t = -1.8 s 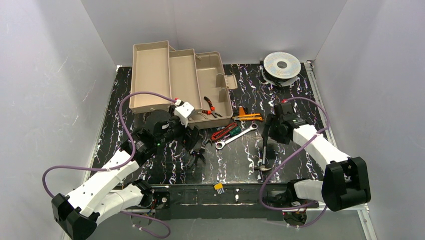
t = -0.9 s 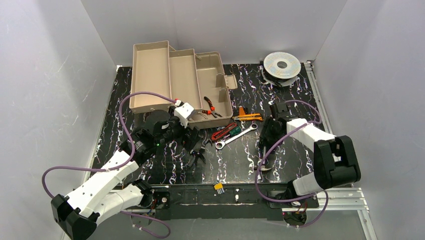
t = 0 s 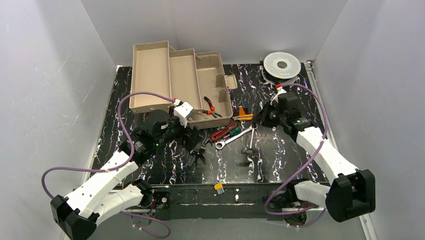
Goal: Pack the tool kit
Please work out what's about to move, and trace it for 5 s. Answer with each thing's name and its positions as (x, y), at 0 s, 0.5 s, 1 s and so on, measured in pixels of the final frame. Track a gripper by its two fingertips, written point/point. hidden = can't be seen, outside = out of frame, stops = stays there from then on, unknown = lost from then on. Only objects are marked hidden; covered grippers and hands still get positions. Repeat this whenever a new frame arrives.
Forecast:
large black-handled hammer: (253, 136) (233, 95) (218, 81) (212, 92) (209, 99) stops
black pliers: (197, 154) (197, 154) (197, 154) (197, 154) (197, 154) (197, 154) (197, 154) (197, 154) (197, 153) (198, 148) (205, 120)
robot's left gripper: (190, 123)/(203, 137) (187, 119)/(202, 131) (180, 119)/(197, 132) (180, 122)/(196, 134) (184, 126)/(199, 138) (177, 135)/(195, 138) (173, 149)/(191, 143) (178, 151)/(189, 146) (181, 150)/(190, 144) (184, 148)/(185, 148) (202, 124)/(203, 123)
robot's right gripper: (254, 120)/(255, 120) (233, 83)/(234, 83) (216, 72)/(216, 72) (205, 85)/(216, 85) (228, 73)/(242, 73) (246, 117)/(259, 118) (247, 121)/(259, 123) stops

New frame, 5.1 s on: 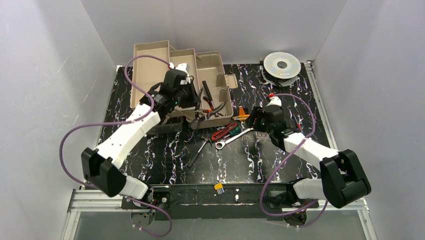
black pliers: (207, 113) (191, 92) (188, 93) (188, 93) (187, 93) stops
robot's left gripper: (199, 101)/(200, 101) (182, 81)/(183, 81) (175, 74)/(190, 69) (196, 80)/(210, 82) (215, 85)/(225, 85) (195, 81)/(211, 80) (191, 79)/(207, 79) (201, 102)/(216, 110) (197, 129)/(212, 138) (192, 140)/(207, 145) (186, 139)/(202, 144)
robot's right gripper: (247, 120)/(258, 122) (247, 119)/(258, 122) (247, 119)/(258, 122) (247, 119)/(258, 121) (247, 119)/(258, 122) (247, 119)/(258, 122) (247, 119)/(258, 122) (254, 116)/(270, 122) (258, 117)/(272, 126) (252, 112)/(262, 122) (256, 109)/(263, 120)

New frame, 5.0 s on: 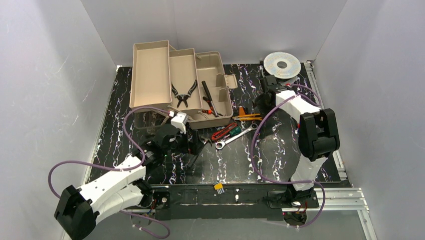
orange utility knife: (248, 117) (248, 117) (248, 117) (255, 119) (259, 114) (258, 115) (259, 117) (260, 114) (239, 94) (193, 74) (170, 75)
robot's left gripper: (188, 140)/(204, 145) (183, 140)/(199, 144) (181, 141)/(198, 145) (181, 141)/(198, 145) (181, 141)/(197, 145) (181, 141)/(197, 145) (178, 142)/(195, 145) (167, 139)/(185, 141) (156, 126)/(176, 127) (157, 102)/(179, 106) (137, 99)/(160, 98)
robot's right gripper: (255, 107)/(263, 118) (256, 112)/(262, 123) (260, 113)/(263, 119) (274, 108)/(277, 115) (266, 96)/(275, 109) (263, 108)/(272, 119) (268, 114)/(269, 116) (266, 101)/(270, 105) (221, 72)/(225, 73) (179, 65)/(183, 65) (155, 65)/(164, 66)

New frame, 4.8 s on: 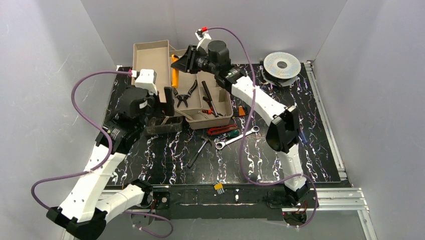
orange utility knife: (175, 72) (159, 82) stops
small claw hammer: (199, 152) (199, 152) (199, 152) (199, 152) (199, 152) (199, 152) (209, 144) (220, 135) (223, 116) (222, 96) (218, 94)
robot's left gripper: (151, 97)/(174, 100) (135, 100)/(158, 98) (151, 105)/(173, 106) (184, 135)/(200, 139) (187, 153)/(200, 158) (190, 159)/(198, 162) (198, 160)/(198, 160) (213, 150)/(214, 150) (221, 134)/(221, 135) (221, 112)/(222, 113) (219, 94)/(220, 94)
robot's right gripper: (173, 64)/(176, 64) (152, 66)/(163, 66) (188, 64)/(201, 65) (236, 106)/(253, 109) (236, 114)/(251, 115) (238, 116)/(253, 116) (241, 113)/(256, 114) (247, 117)/(263, 119) (249, 117)/(265, 120) (248, 120)/(264, 123) (248, 120)/(263, 124)

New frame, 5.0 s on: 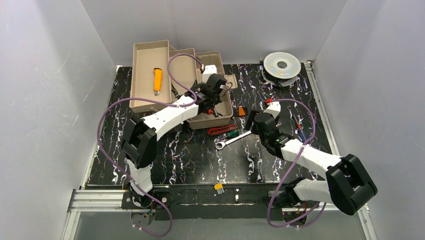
small claw hammer: (218, 95) hidden (213, 105) stops
robot's left gripper: (212, 96)/(213, 96) (208, 95)/(219, 95) (207, 94)/(225, 98) (200, 118)/(217, 125) (199, 127)/(215, 134) (221, 133)/(231, 145) (231, 133)/(237, 141) (234, 136)/(235, 137) (227, 134)/(229, 136) (211, 97)/(214, 98) (158, 68)/(161, 68)
robot's right gripper: (248, 120)/(263, 124) (248, 120)/(263, 124) (249, 121)/(263, 125) (247, 122)/(261, 125) (246, 122)/(259, 124) (250, 120)/(264, 124) (261, 118)/(274, 124) (261, 118)/(274, 123) (260, 120)/(273, 125) stops

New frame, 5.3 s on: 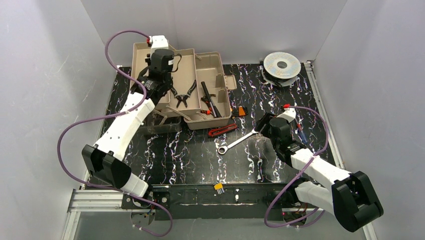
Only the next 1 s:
robot's left gripper: (157, 69)/(160, 69) (141, 84)/(158, 81) (183, 87)/(203, 90)
robot's right gripper: (258, 121)/(271, 126) (256, 123)/(268, 128) (246, 124)/(259, 127)

